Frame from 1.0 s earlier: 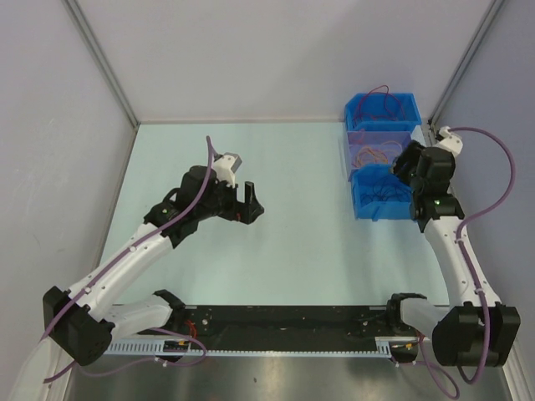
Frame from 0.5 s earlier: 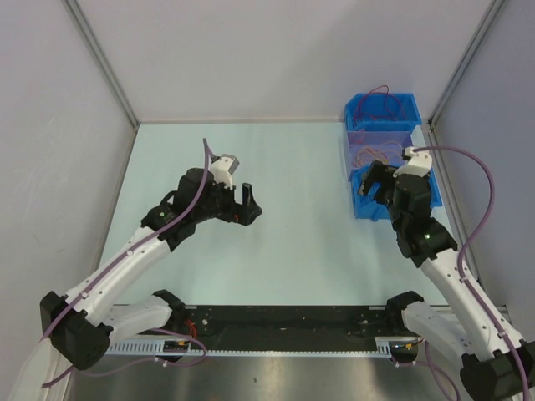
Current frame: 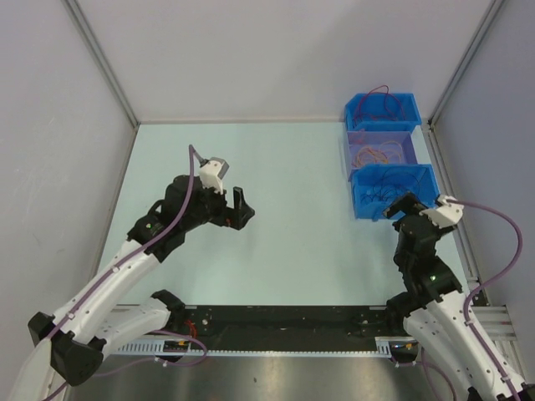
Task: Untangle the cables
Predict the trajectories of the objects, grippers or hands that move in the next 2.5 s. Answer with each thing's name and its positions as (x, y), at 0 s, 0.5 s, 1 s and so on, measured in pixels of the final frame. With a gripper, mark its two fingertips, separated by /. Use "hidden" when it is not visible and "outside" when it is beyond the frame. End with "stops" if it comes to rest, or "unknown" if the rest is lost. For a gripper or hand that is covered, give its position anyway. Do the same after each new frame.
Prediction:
blue bin with dark cables: (395, 191) (395, 191) (395, 191) (391, 188) (385, 186) (385, 186)
robot's right gripper: (397, 198)/(424, 217) (409, 223)/(434, 242) (407, 204)/(431, 222) (374, 212)/(402, 217) stops

